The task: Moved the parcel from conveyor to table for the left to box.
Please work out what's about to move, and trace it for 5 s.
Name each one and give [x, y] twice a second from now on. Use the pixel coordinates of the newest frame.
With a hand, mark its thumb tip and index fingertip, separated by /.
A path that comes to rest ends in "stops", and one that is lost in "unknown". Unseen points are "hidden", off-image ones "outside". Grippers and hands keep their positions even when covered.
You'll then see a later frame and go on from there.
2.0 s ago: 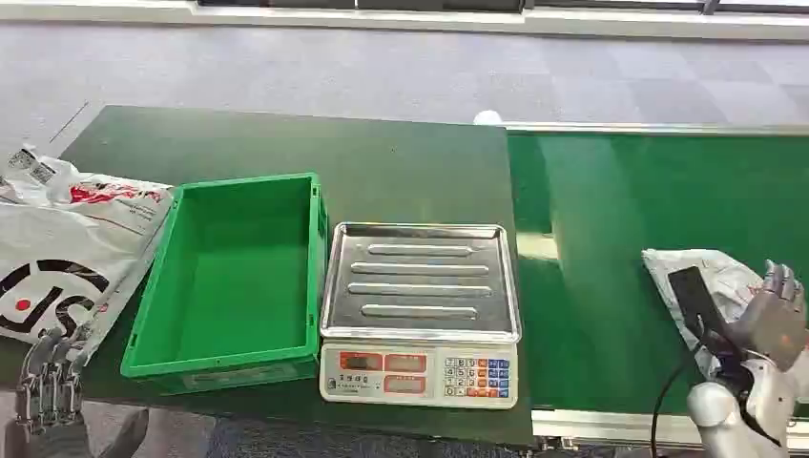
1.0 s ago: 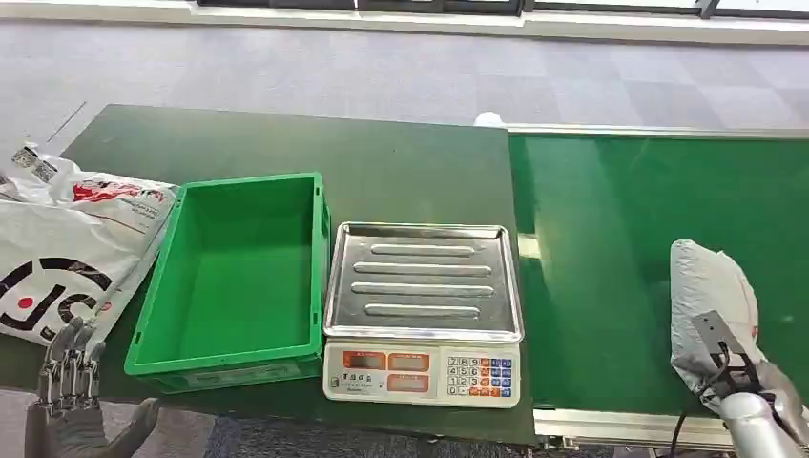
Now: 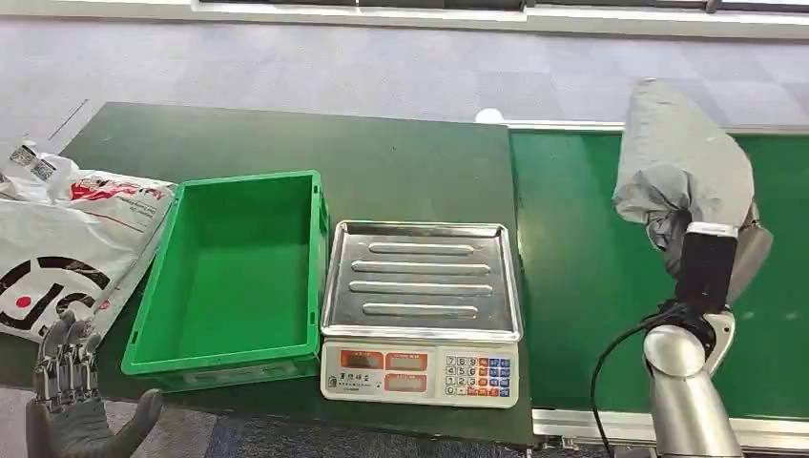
white parcel with red print: [683, 171] [537, 176] [508, 177] [508, 177] [490, 183] [436, 248] [437, 251] [437, 254] stops
left robot hand: [155, 393]/[95, 334] [168, 390]/[113, 329] [175, 390]/[121, 328] [176, 390]/[123, 328] [178, 391]/[124, 329] [185, 393]/[131, 325] [197, 382]/[137, 315] [210, 371]/[143, 305] [258, 351]/[214, 270] [327, 324]/[315, 226] [380, 300]/[364, 210]
right robot hand: [679, 213]/[741, 189] [572, 213]/[624, 177] [544, 216]/[594, 175] [540, 216]/[592, 175] [521, 219]/[564, 168] [415, 276]/[396, 219] [419, 274]/[427, 187] [424, 273]/[459, 155] [527, 274]/[610, 185] [663, 279]/[794, 245] [671, 288]/[786, 260]

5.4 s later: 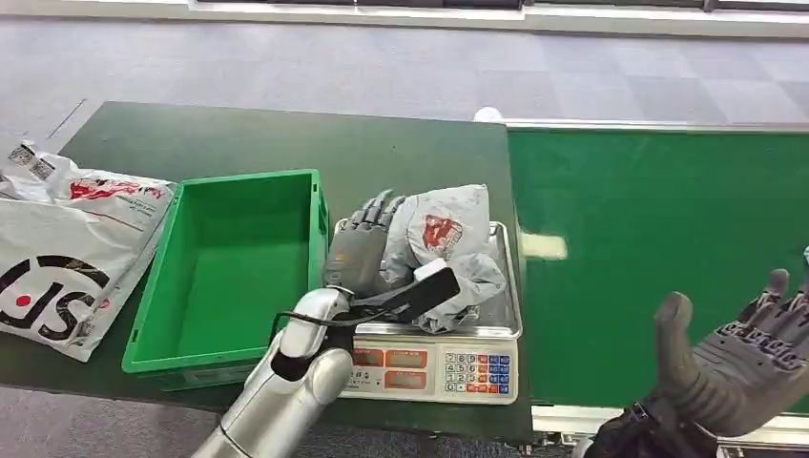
white parcel with red print: [442, 258] [457, 262] [466, 265] [467, 266] [466, 266] [464, 264] [457, 259] [445, 250] [403, 228] [391, 224] [389, 225]
white parcel with red print: hidden hidden hidden hidden [807, 311] [807, 314] [805, 318] [800, 321] [795, 322] [788, 323] [780, 323]
left robot hand: [423, 281]/[402, 197] [454, 279]/[453, 236] [476, 281]/[489, 257] [493, 297]/[505, 243] [507, 314]/[515, 246] [507, 324]/[513, 258] [488, 315]/[490, 275] [463, 298]/[462, 268] [401, 236]/[394, 209] [382, 220]/[374, 193] [379, 219]/[370, 191]
right robot hand: [678, 296]/[780, 272] [694, 277]/[792, 255] [704, 264]/[798, 244] [701, 255]/[792, 236] [680, 252]/[770, 235] [664, 260]/[753, 245] [641, 272]/[731, 250] [637, 281]/[728, 257] [650, 283]/[741, 265] stops

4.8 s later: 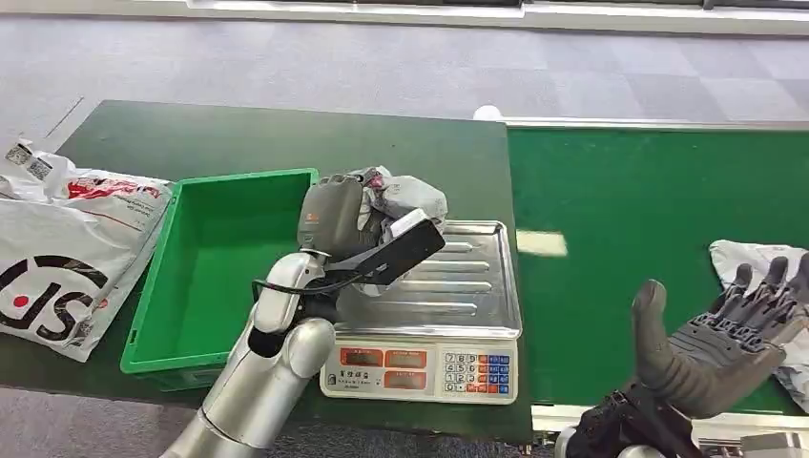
white parcel with red print: [784, 323] [775, 323] [766, 323] [756, 323] [747, 323] [736, 323] [726, 322] [715, 321] [706, 321] [695, 320] [684, 320]

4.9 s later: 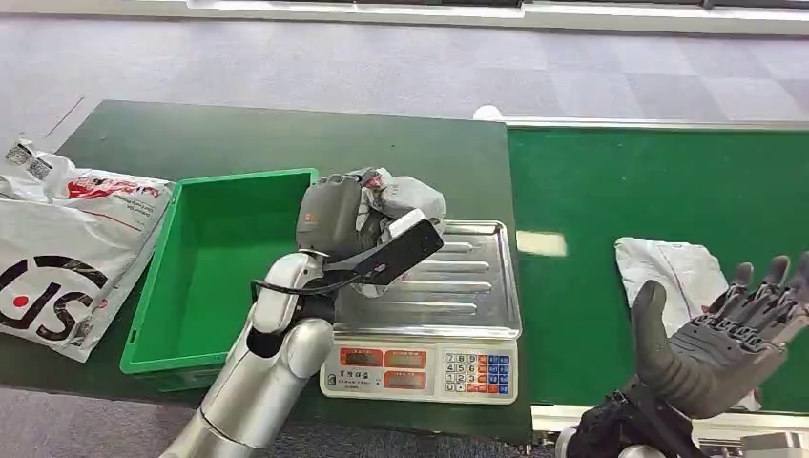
white parcel with red print: [686, 320] [675, 319] [664, 319] [652, 318] [640, 317] [628, 316] [617, 316] [606, 316] [595, 316] [585, 316] [576, 315]
right robot hand: [654, 283]/[745, 266] [657, 283]/[742, 266] [703, 285]/[703, 267] [672, 284]/[729, 266] [654, 283]/[745, 266] [654, 283]/[745, 266] [654, 283]/[745, 266] [654, 283]/[745, 266] [654, 283]/[745, 266] [660, 282]/[741, 265] [670, 281]/[735, 263]

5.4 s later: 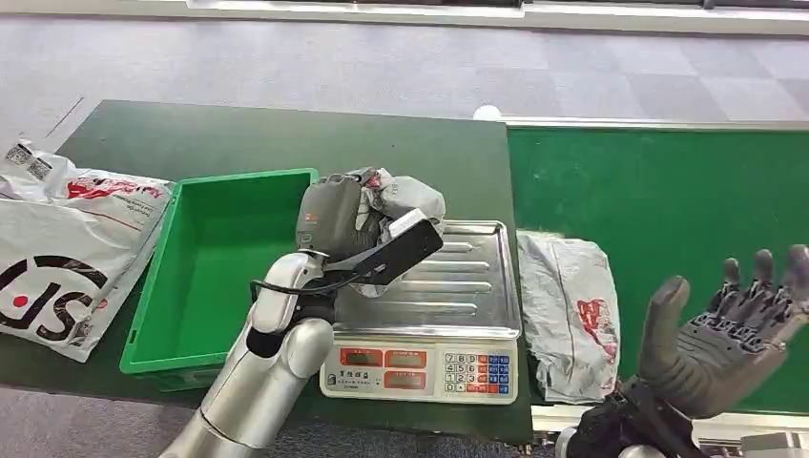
large white parcel with black logo: hidden hidden [806, 266] [805, 271] [806, 279] [806, 288] [806, 297] [806, 306] [805, 310] [803, 313] [799, 314]
right robot hand: [679, 280]/[731, 262] [696, 284]/[716, 273] [713, 288]/[702, 285] [720, 287]/[699, 287] [692, 285]/[711, 275] [656, 282]/[726, 261] [669, 280]/[726, 261] [654, 283]/[745, 267] stops

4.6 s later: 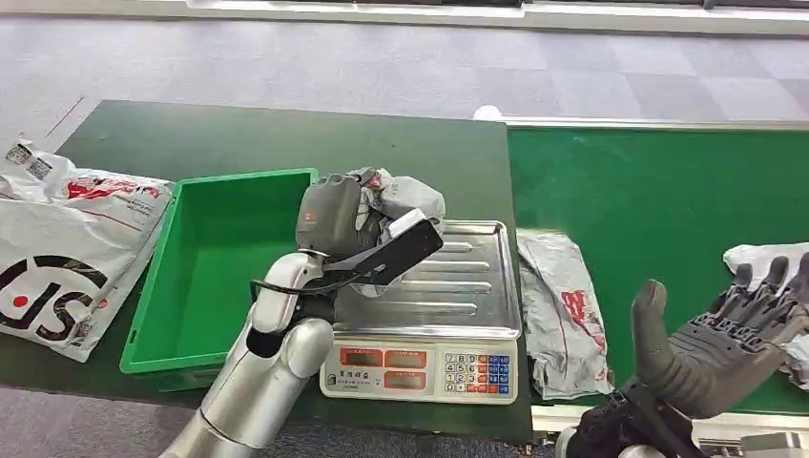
white parcel with red print: [389, 225] [389, 225] [389, 225] [392, 235] [395, 250] [399, 275] [401, 300] stops
large white parcel with black logo: [803, 314] [798, 314] [793, 315] [786, 315] [780, 315] [773, 315] [763, 313] [752, 311] [744, 311] [735, 311] [729, 311]
left robot hand: [378, 219]/[369, 191] [378, 219]/[369, 191] [378, 219]/[369, 191] [386, 221]/[380, 178] [395, 227]/[382, 154] [396, 239]/[380, 142] [309, 261]/[288, 169] [179, 271]/[133, 190] [167, 258]/[106, 173] [258, 301]/[248, 211] [298, 321]/[313, 234]
right robot hand: [654, 283]/[745, 267] [654, 283]/[745, 267] [654, 283]/[745, 267] [654, 283]/[745, 267] [657, 285]/[745, 267] [686, 302]/[726, 264] [757, 356]/[725, 279] [807, 406]/[771, 312] [807, 416]/[788, 321] [807, 411]/[770, 311] [805, 402]/[731, 291]

